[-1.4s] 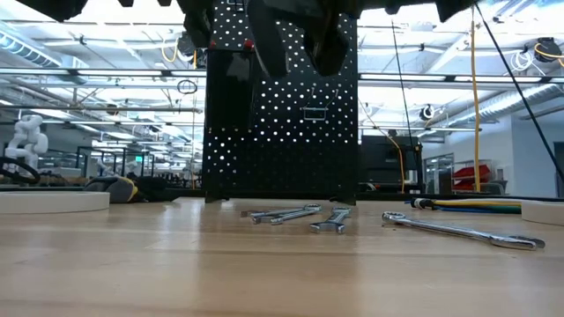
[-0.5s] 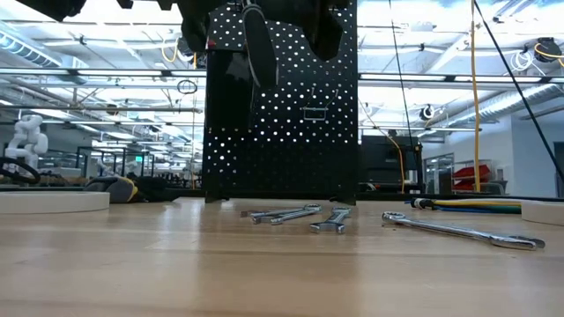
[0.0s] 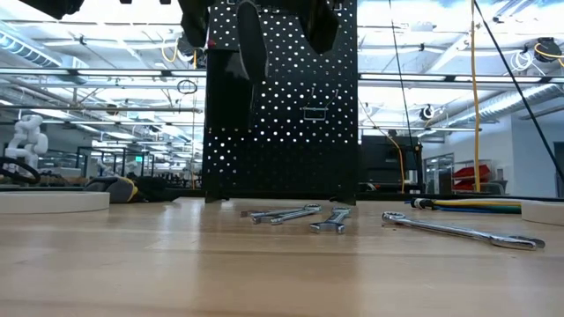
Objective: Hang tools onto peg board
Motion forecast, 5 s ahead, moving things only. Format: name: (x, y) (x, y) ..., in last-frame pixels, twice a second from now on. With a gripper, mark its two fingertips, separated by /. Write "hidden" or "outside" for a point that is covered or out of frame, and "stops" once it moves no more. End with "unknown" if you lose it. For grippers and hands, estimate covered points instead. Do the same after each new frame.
black-handled ratchet wrench: (249, 29) (248, 26) (246, 22) (241, 12) (237, 6) (240, 22) (240, 48) (240, 63) (241, 70) (241, 70) (236, 67)
robot's left gripper: outside (255, 9)/outside (197, 39)/(195, 16) (187, 47)/(185, 25) (185, 44)/(181, 20) (183, 49)/(179, 27) stops
robot's right gripper: outside outside/(242, 3) outside outside outside outside (241, 14)/(244, 15) (236, 20)/(250, 27) outside/(250, 2) outside (280, 24)/(280, 24)

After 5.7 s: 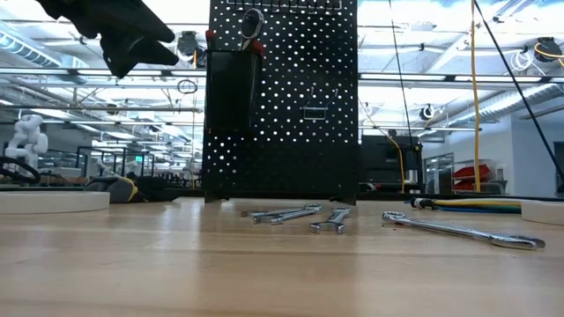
large silver combination wrench: (464, 232) (464, 232) (464, 232) (464, 232) (462, 231) (457, 231) (441, 222) (443, 223) (440, 224) (437, 225) (422, 215)
robot's left gripper: (177, 60)/(172, 39) (179, 50)/(174, 28) (189, 47)/(184, 23) (209, 58)/(202, 27) (211, 61)/(202, 29) (211, 61)/(203, 29) (212, 62)/(205, 31) stops
robot's right gripper: outside outside (384, 74)/(391, 84) (410, 152)/(434, 163) (416, 220)/(438, 219) (431, 253)/(433, 252) (394, 187)/(394, 187) (413, 194)/(421, 193) (437, 254)/(447, 246) (422, 233)/(423, 232) (413, 219)/(415, 219)

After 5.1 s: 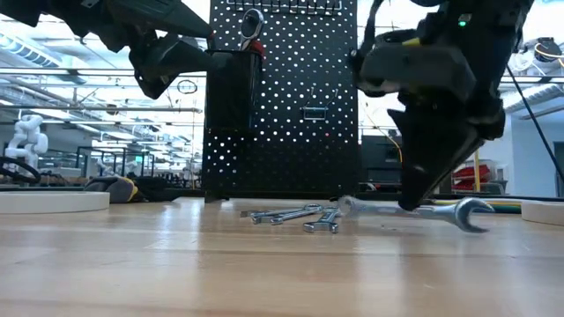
large silver combination wrench: (417, 212) (397, 206) (395, 210) (391, 218) (382, 215) (375, 210) (371, 214) (364, 219) (365, 219) (349, 177) (316, 109)
robot's left gripper: (215, 64)/(208, 34) (219, 66)/(211, 39) (220, 67)/(214, 41) (221, 67)/(214, 41) (221, 67)/(214, 41) (221, 67)/(215, 40) (222, 68)/(216, 42) (222, 68)/(216, 42) (221, 68)/(216, 42) (220, 67)/(214, 40) (224, 107)/(222, 71)
robot's right gripper: (404, 206)/(404, 206) (386, 197)/(386, 197) (383, 204)/(383, 204) (387, 241)/(392, 240) (382, 237)/(383, 236) (366, 202)/(367, 202) (361, 208)/(362, 208) (369, 257)/(371, 257) (355, 220)/(357, 220) (342, 187)/(344, 186) (307, 91)/(308, 91)

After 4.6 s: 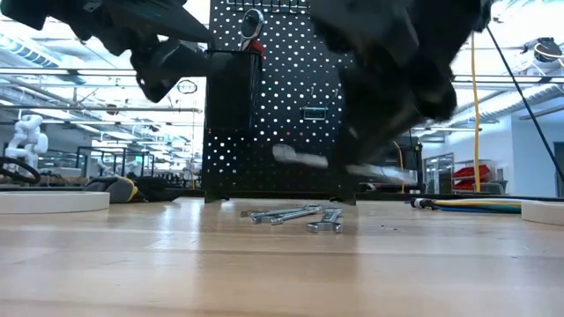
large silver combination wrench: (345, 166) (308, 95) (327, 192) (335, 232) (336, 234) (335, 233) (348, 233) (335, 207) (317, 186) (300, 170) (286, 162)
robot's left gripper: (215, 70)/(208, 40) (236, 101)/(233, 62) (244, 106)/(240, 73) (226, 126)/(217, 94) (210, 125)/(196, 92) (197, 117)/(180, 79) (194, 117)/(178, 76) (198, 117)/(182, 76) (220, 157)/(229, 118) (224, 164)/(236, 127) (232, 147)/(240, 108)
robot's right gripper: (334, 166)/(337, 167) (305, 88)/(305, 88) (314, 74)/(314, 74) (313, 103)/(318, 114) (312, 135)/(297, 151) (300, 240)/(291, 233) (297, 260)/(297, 258) (284, 193)/(286, 192) (274, 167)/(275, 167) (256, 148)/(257, 148) (237, 138)/(239, 139)

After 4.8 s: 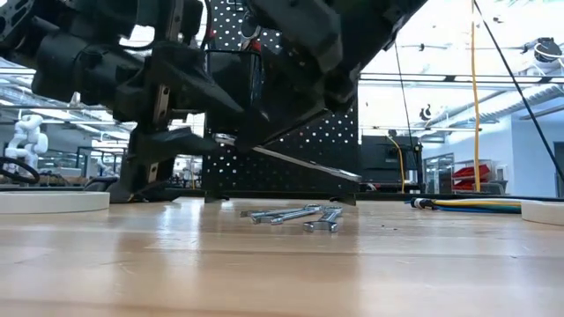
large silver combination wrench: (288, 158) (282, 168) (276, 175) (271, 174) hidden hidden hidden hidden hidden hidden hidden
robot's left gripper: (230, 153)/(239, 115) (231, 150)/(239, 112) (229, 143)/(229, 140) (232, 92)/(231, 89) outside outside outside outside outside outside outside
robot's right gripper: (245, 143)/(247, 143) (238, 140)/(240, 140) (238, 141)/(240, 141) outside/(309, 23) outside outside outside outside outside outside outside

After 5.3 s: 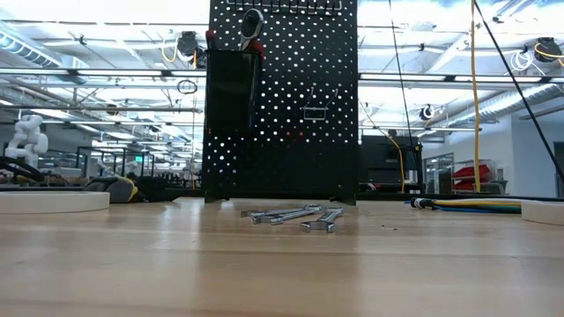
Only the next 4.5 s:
large silver combination wrench: hidden hidden hidden hidden (293, 4) (293, 4) (287, 1) (283, 1) stops
robot's right gripper: outside outside outside outside outside outside/(291, 0) outside outside (282, 3)/(282, 4) (283, 15)/(283, 16)

